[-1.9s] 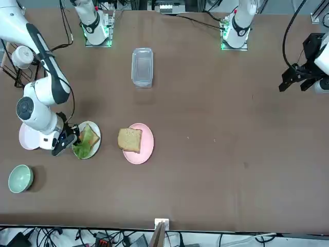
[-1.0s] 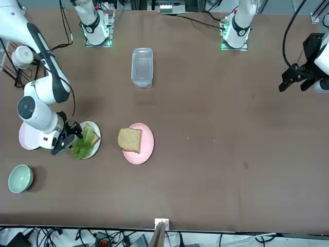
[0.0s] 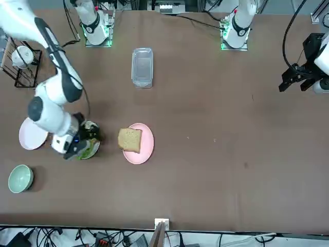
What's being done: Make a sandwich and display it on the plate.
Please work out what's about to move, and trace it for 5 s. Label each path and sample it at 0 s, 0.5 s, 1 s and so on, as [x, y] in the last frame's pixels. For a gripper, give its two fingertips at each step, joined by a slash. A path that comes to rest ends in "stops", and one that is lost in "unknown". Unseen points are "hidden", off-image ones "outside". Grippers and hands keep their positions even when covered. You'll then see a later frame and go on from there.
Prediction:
slice of bread: [130, 140] [130, 140] [130, 140] [130, 140] [130, 140] [130, 140] [131, 140] [132, 141] [131, 142] [121, 138] [105, 137]
left gripper: [101, 138]/[88, 148] [109, 138]/[100, 146] [116, 138]/[112, 144] [124, 138]/[124, 142] [125, 138]/[125, 141] [126, 138]/[125, 141] [126, 139]/[126, 141] [127, 139]/[126, 141] [126, 139]/[126, 141] [116, 136]/[116, 138] [99, 136]/[98, 138]

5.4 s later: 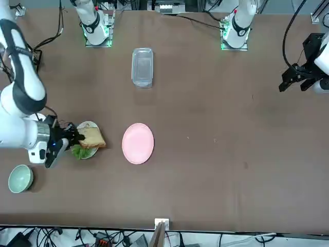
slice of bread: [91, 137] [82, 134] [77, 133] [77, 133] [79, 132] [82, 133] [83, 133] [82, 135] [81, 139] stops
left gripper: [85, 136]/[84, 139] [75, 134]/[73, 136] [70, 133]/[69, 136] [70, 133]/[69, 136] [73, 133]/[72, 136] [76, 134]/[75, 136] [77, 133]/[74, 138] [75, 131]/[70, 144] [71, 132]/[64, 148] [67, 136]/[59, 151] [53, 137]/[40, 151]

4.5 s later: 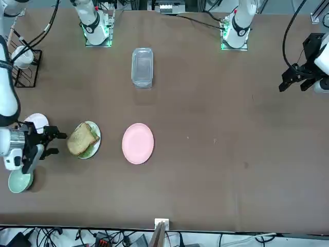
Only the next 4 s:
left gripper: [67, 136]/[59, 151] [53, 137]/[40, 151] [33, 128]/[15, 139] [33, 114]/[12, 119] [35, 108]/[13, 111] [38, 100]/[15, 101] [40, 91]/[17, 91] [40, 86]/[17, 86] [47, 85]/[25, 88]

